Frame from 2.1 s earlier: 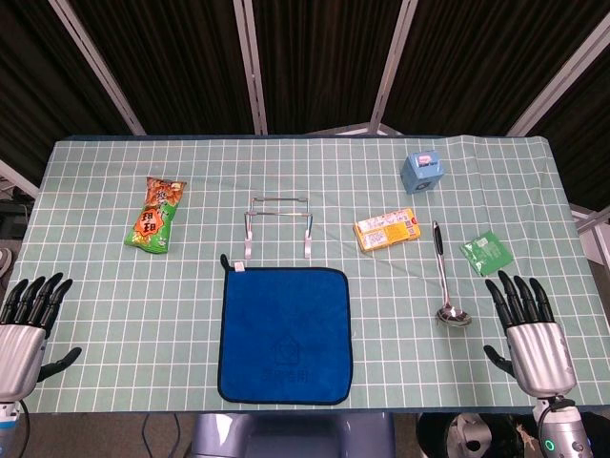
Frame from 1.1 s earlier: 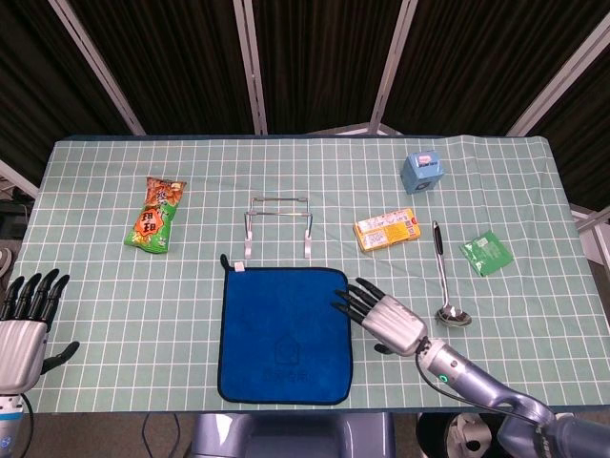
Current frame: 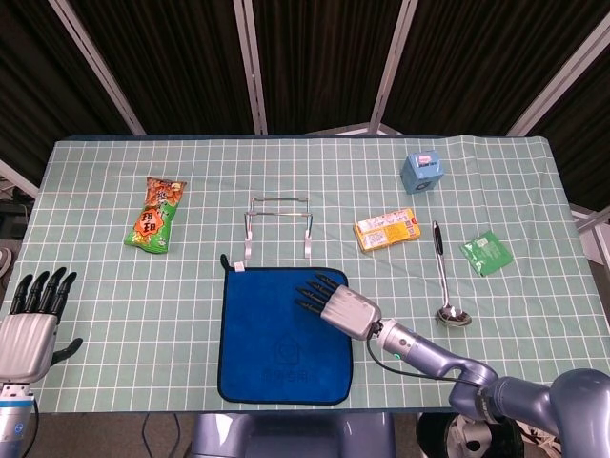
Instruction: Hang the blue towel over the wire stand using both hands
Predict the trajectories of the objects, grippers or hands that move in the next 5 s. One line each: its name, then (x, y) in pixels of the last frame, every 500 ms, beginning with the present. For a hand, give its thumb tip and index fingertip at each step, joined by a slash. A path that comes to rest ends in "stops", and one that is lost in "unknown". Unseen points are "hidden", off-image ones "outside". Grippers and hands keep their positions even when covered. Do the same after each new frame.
left robot hand: (81, 340)/(75, 273) (81, 339)/(75, 273) (81, 339)/(76, 273) (83, 340)/(77, 273) (82, 340)/(76, 273) (82, 340)/(76, 273) (82, 340)/(77, 273) (82, 340)/(78, 273) (93, 337)/(92, 271) (150, 329)/(162, 284) (204, 328)/(224, 302)
right robot hand: (331, 323)/(295, 301) (331, 325)/(295, 305) (343, 329)/(306, 308) (340, 330)/(301, 311) (329, 328)/(290, 310) (325, 326)/(287, 307) (322, 324)/(288, 307) (316, 323)/(302, 316) (317, 322)/(309, 317) stops

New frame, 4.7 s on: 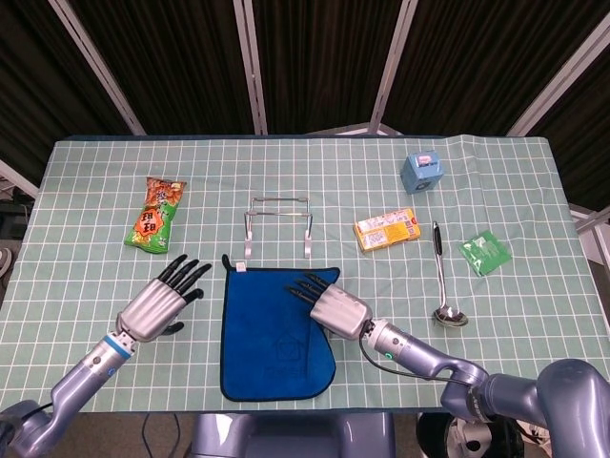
blue towel: (276, 334) (278, 333) (280, 332) (281, 331) (281, 323) (277, 290) (268, 234) (269, 222) (278, 227) (282, 230) (278, 232)
left robot hand: (183, 324)/(202, 294) (217, 330)/(239, 308) (229, 329)/(249, 311) (234, 327)/(252, 311) (230, 317)/(244, 300) (221, 279)/(230, 262) (210, 219)/(217, 200) (207, 202)/(211, 188) (216, 209)/(218, 196) (219, 213)/(221, 201) (211, 220)/(220, 179)
right robot hand: (316, 320)/(310, 314) (318, 318)/(312, 312) (318, 318)/(312, 313) (318, 318)/(312, 312) (319, 309)/(311, 300) (320, 272)/(311, 257) (322, 218)/(314, 199) (328, 207)/(321, 190) (337, 213)/(330, 197) (340, 216)/(333, 202) (343, 228)/(330, 189)

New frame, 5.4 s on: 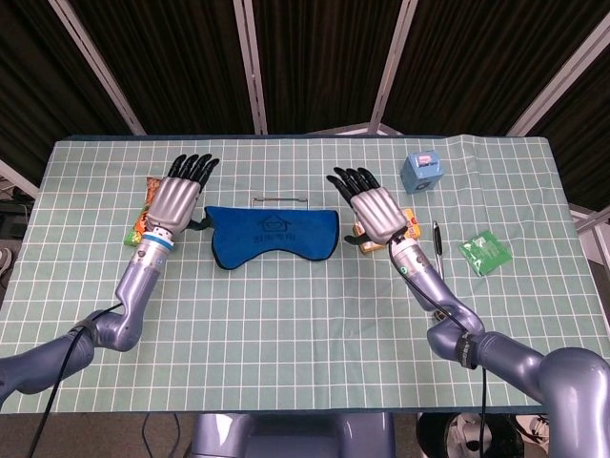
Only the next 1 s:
left robot hand: (204, 226)/(218, 159) (159, 238)/(159, 172) (114, 287)/(105, 220)
right robot hand: (345, 239)/(327, 177) (386, 255)/(372, 191) (444, 288)/(439, 223)

